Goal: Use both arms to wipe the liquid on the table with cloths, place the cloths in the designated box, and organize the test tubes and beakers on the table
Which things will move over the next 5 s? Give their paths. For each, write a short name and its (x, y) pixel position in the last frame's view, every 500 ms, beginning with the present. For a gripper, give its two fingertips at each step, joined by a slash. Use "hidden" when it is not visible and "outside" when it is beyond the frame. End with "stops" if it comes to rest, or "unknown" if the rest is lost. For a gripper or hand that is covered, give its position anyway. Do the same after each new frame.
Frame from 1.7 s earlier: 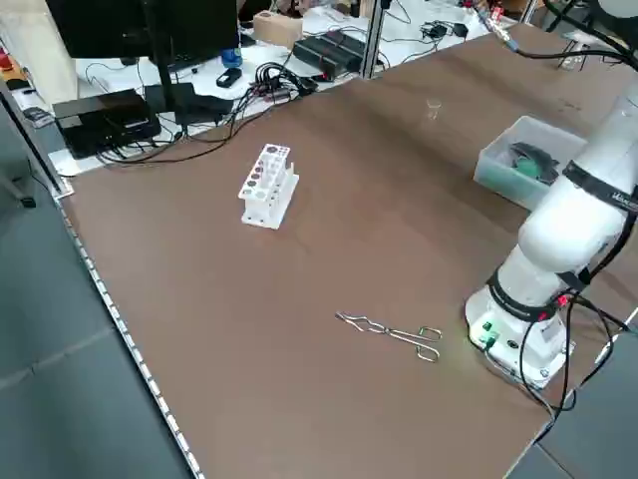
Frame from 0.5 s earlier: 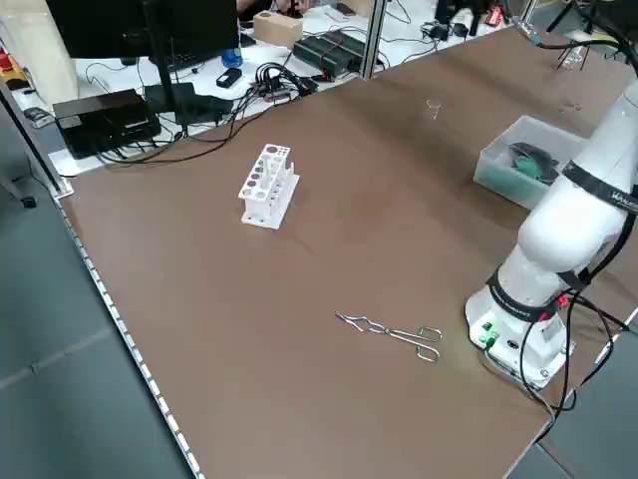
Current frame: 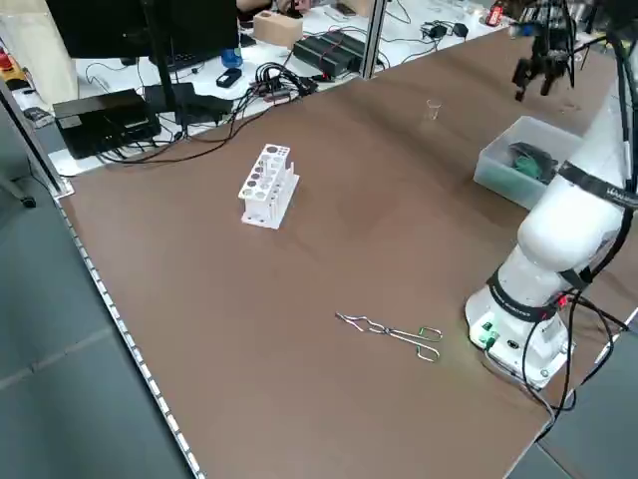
green cloth: (508, 178) (508, 178) (508, 178) (501, 165) (484, 135) (466, 104) (441, 114) (412, 150) (407, 164) (393, 184) (376, 205)
left gripper: (519, 99)/(544, 94) (516, 127)/(536, 123) (513, 156)/(527, 152) (504, 160)/(514, 157) (486, 127)/(493, 124) (468, 94)/(473, 92) (442, 103)/(446, 101) (412, 140)/(416, 139) (409, 161)/(413, 160) (395, 185)/(399, 184) (377, 207)/(381, 206)
right gripper: outside outside outside outside outside (558, 68)/(586, 76) (550, 87)/(579, 95) (536, 120)/(566, 128) (530, 131)/(559, 138) (528, 142)/(556, 149) (528, 151)/(556, 158)

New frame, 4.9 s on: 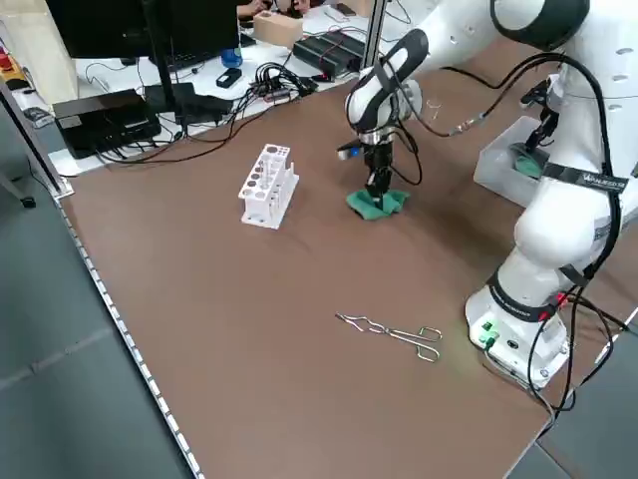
green cloth: (377, 204) (373, 210) (369, 217) (377, 195) (388, 165) (390, 169) (393, 174) (396, 179) (471, 142) (513, 141) (514, 154)
green and grey cloth: (533, 164) (533, 164) (533, 164) (534, 165) (535, 166) (540, 132) (544, 99) (548, 66) hidden hidden hidden
left gripper: (378, 206)/(382, 205) (373, 211)/(377, 210) (369, 216)/(373, 215) (376, 194)/(380, 193) (386, 167)/(390, 166) (390, 167)/(394, 166) (395, 167)/(399, 166) (400, 167)/(404, 166) (474, 131)/(478, 130) (517, 133)/(521, 132) (520, 141)/(527, 139)
right gripper: (528, 150)/(556, 157) (524, 156)/(553, 163) (520, 162)/(549, 168) (523, 165)/(542, 170) (528, 168)/(534, 170) (533, 132)/(539, 134) (538, 97)/(544, 98) (543, 62)/(548, 63) outside outside outside

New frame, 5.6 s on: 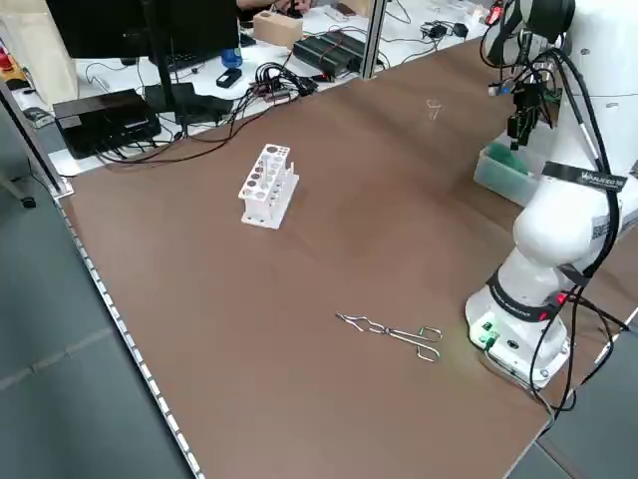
clear glass test tube: (432, 103) (432, 103) (432, 103) (432, 103) (432, 103) (432, 103) (431, 102) (431, 102) (430, 100) (430, 98) (436, 79)
left gripper: (513, 149)/(524, 145) (487, 119)/(499, 111) (461, 89)/(474, 76) (444, 74)/(456, 60) (439, 83)/(449, 72) (434, 91)/(441, 83) (432, 94)/(437, 88) (431, 92)/(435, 88) (431, 89)/(435, 86) (432, 85)/(436, 82) (441, 62)/(445, 59)
right gripper: (554, 116)/(559, 118) (551, 120)/(556, 122) (548, 123)/(553, 125) (545, 129)/(550, 131) (543, 139)/(548, 141) (540, 148)/(545, 150) (538, 152)/(544, 155) (537, 153)/(544, 156) (535, 149)/(548, 154) (532, 140)/(555, 150) (504, 95)/(523, 100)

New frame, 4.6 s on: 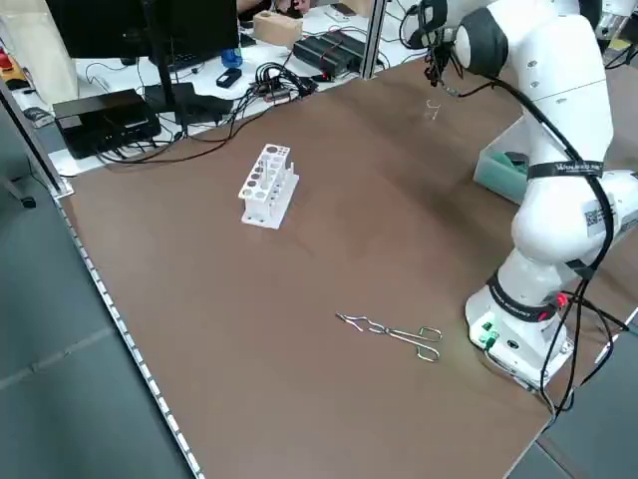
clear glass test tube: (430, 98) (437, 74) (406, 71) (347, 81) (300, 100) (274, 130) (271, 140) (268, 151) (266, 165) (266, 172) (266, 172)
left gripper: (433, 85)/(437, 82) (443, 56)/(447, 53) (410, 48)/(414, 46) (349, 54)/(354, 53) (300, 74)/(305, 73) (272, 107)/(277, 106) (269, 118)/(274, 115) (265, 128)/(271, 125) (260, 134)/(273, 125) (278, 108)/(297, 97) (310, 65)/(334, 54)
right gripper: (531, 139)/(556, 149) (497, 85)/(515, 87) (481, 59)/(497, 59) (476, 53)/(493, 51) (466, 54)/(483, 53) (449, 65)/(466, 67) (445, 76)/(464, 80) (441, 87)/(462, 93) (433, 97)/(454, 107) (427, 103)/(447, 114) (425, 106)/(445, 118)

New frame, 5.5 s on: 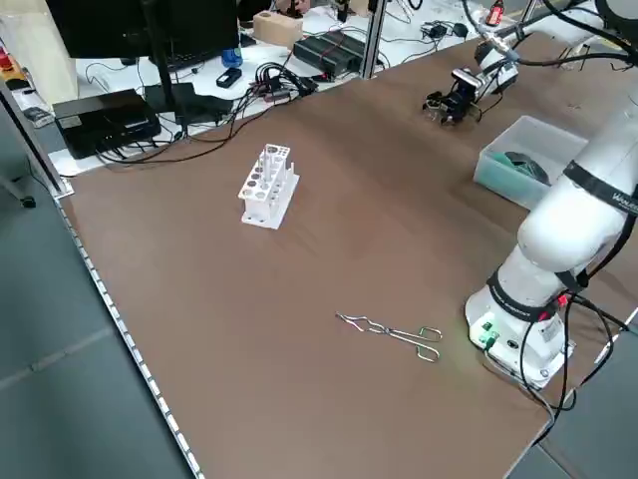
small glass beaker: (433, 110) (433, 110) (433, 110) (433, 104) (437, 89) (448, 63) (472, 44) (505, 29) (524, 20) hidden hidden
right gripper: (423, 109)/(443, 123) (425, 115)/(436, 122) (427, 114)/(437, 119) (426, 105)/(437, 111) (430, 90)/(441, 96) (441, 64)/(452, 70) (465, 45)/(476, 50) (499, 29)/(509, 34) (518, 20)/(528, 25) outside outside

